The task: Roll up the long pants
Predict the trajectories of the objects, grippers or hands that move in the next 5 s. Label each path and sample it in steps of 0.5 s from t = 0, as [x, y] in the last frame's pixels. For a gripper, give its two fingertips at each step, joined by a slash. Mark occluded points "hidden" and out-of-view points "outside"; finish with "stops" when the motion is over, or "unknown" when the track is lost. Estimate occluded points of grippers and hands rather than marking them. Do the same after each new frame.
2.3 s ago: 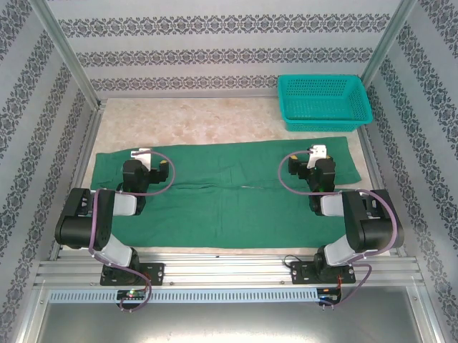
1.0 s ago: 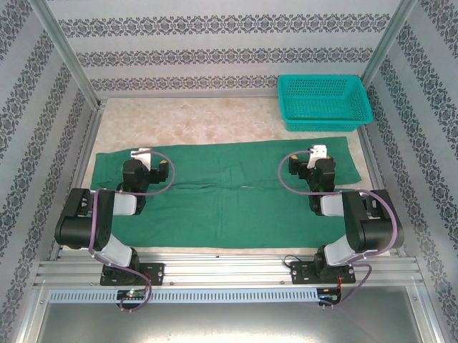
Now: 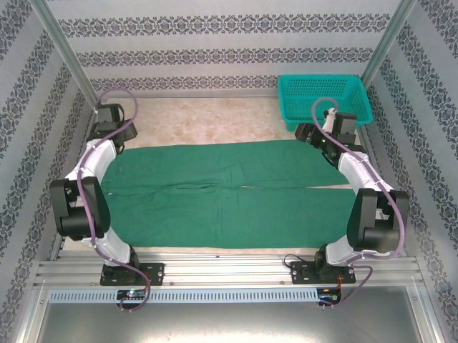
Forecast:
robot's left gripper: [111, 134]/[128, 128] [92, 163]/[107, 152] [98, 159]/[111, 149] [102, 157]/[103, 156] [103, 160]/[104, 160] [104, 159]/[104, 159] [108, 158]/[108, 158] [108, 158]/[108, 158] [109, 158]/[110, 157] stops
robot's right gripper: [300, 129]/[318, 137] [312, 133]/[327, 144] [314, 133]/[329, 145] [319, 139]/[332, 152] [345, 137]/[357, 150] [340, 144]/[351, 155] [344, 146]/[347, 162] [343, 141]/[343, 157] [348, 137]/[364, 146] [348, 152]/[365, 159] [337, 144]/[353, 150]

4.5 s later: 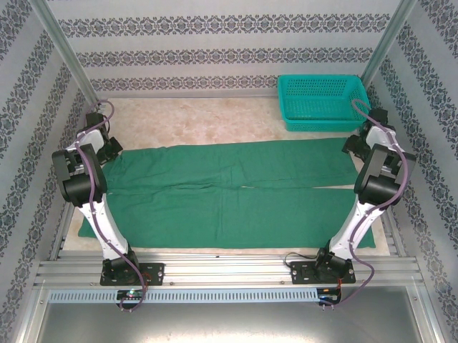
green long pants: [228, 196] [228, 196] [228, 196] [228, 196] [229, 195] [230, 190] [230, 185] [228, 185] [225, 185] [227, 188] [228, 191]
robot's left gripper: [113, 157]/[113, 156] [113, 156]/[113, 156] [113, 156]/[113, 156] [113, 156]/[113, 156] [114, 155]/[114, 155] [103, 136]/[103, 136] [92, 127]/[92, 127] [86, 121]/[86, 121] [88, 125]/[88, 125] [86, 125]/[86, 125] [69, 145]/[69, 145]
robot's right gripper: [349, 152]/[365, 159] [337, 144]/[353, 150] [337, 139]/[350, 144] [340, 149]/[340, 149] [353, 141]/[354, 141] [354, 135]/[355, 135] [360, 129]/[361, 129] [365, 121]/[365, 121] [340, 122]/[341, 122] [345, 112]/[345, 112] [366, 147]/[367, 148]

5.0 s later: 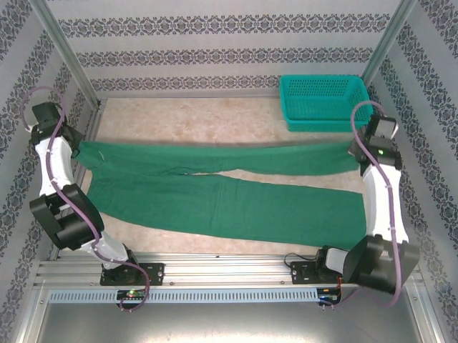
green long pants: [228, 191] [229, 201] [229, 204] [228, 195] [229, 194] [227, 199] [225, 202] [224, 203] [224, 203] [223, 202] [220, 197]
robot's left gripper: [69, 145]/[69, 145] [64, 178]/[64, 178] [75, 191]/[75, 191] [73, 132]/[73, 132] [92, 139]/[92, 139] [86, 159]/[86, 159] [80, 196]/[82, 188] [65, 191]/[64, 178] [155, 157]/[155, 157] [165, 189]/[165, 189] [158, 182]/[158, 182]
robot's right gripper: [366, 147]/[367, 147] [361, 185]/[362, 186] [370, 193]/[370, 194] [380, 157]/[381, 158] [374, 169]/[374, 169] [377, 186]/[378, 187] [377, 205]/[384, 222] [375, 200]/[380, 219] [310, 174]/[310, 174] [284, 197]/[285, 197] [279, 179]/[279, 179]

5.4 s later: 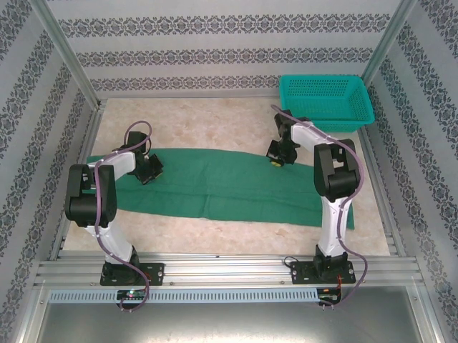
teal plastic basket: [326, 103] [330, 105] [332, 107] [331, 110] stops
robot's left gripper: [159, 174]/[159, 174] [156, 166]/[157, 165] [105, 167]/[114, 159] [103, 180]/[112, 171] [97, 192]/[105, 181] [95, 192]/[103, 180] [97, 185]/[103, 173] [98, 177]/[98, 176] stops
robot's right gripper: [276, 164]/[276, 164] [280, 147]/[280, 147] [330, 168]/[348, 178] [329, 187]/[345, 198] [331, 192]/[335, 195] [332, 193]/[333, 194] [330, 195]/[331, 195] [336, 187]/[337, 187] [337, 186]/[351, 198] [334, 197]/[342, 205] [345, 185]/[345, 185]

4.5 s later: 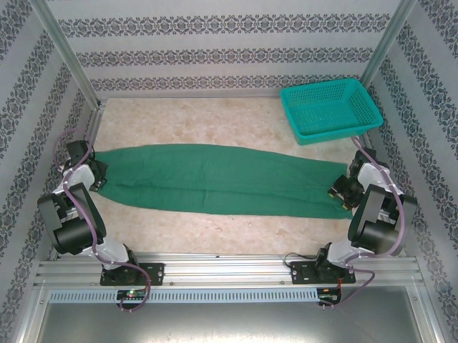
green long pants: [222, 181] [222, 182] [223, 184] [221, 185] [220, 186] [220, 186] [219, 187] [218, 188] [217, 190] stops
robot's left gripper: [98, 177]/[98, 176] [97, 176]/[97, 176] [90, 170]/[90, 170] [92, 181]/[92, 180] [93, 184]/[94, 183] [92, 182]/[92, 181] [85, 183]/[85, 183] [86, 191]/[86, 190] [82, 198]/[82, 196] [79, 187]/[81, 180] [123, 187]/[123, 187]
robot's right gripper: [333, 197]/[343, 205] [344, 186]/[345, 187] [356, 179]/[357, 180] [356, 187]/[356, 188] [352, 191]/[352, 192] [351, 190]/[352, 191] [358, 190]/[358, 190] [356, 201]/[356, 202] [354, 201]/[357, 205] [352, 191]/[357, 198] [310, 190]/[310, 191]

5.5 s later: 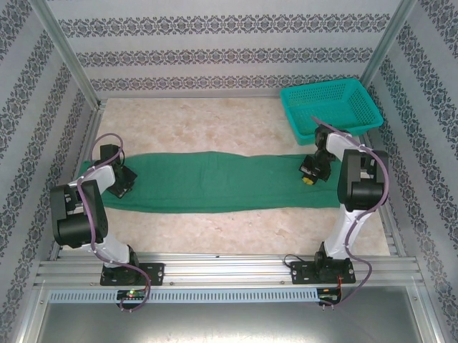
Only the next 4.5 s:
green long pants: [213, 182] [213, 180] [212, 180] [212, 179] [216, 180] [209, 182] [187, 182] [182, 181] [182, 181] [176, 179]
robot's left gripper: [129, 185]/[129, 185] [128, 169]/[131, 167] [132, 171]/[133, 170] [133, 174]/[133, 173] [134, 173]/[135, 172] [129, 168]/[131, 167] [120, 178]/[122, 176] [134, 174]/[143, 166] [158, 171]/[164, 168] [153, 163]/[153, 163]
robot's right gripper: [307, 182]/[307, 182] [349, 172]/[368, 192] [335, 190]/[353, 207] [334, 184]/[335, 185] [360, 181]/[361, 182] [296, 146]/[297, 147] [186, 155]/[188, 155] [177, 180]/[200, 177] [218, 162]/[241, 166] [227, 165]/[249, 171]

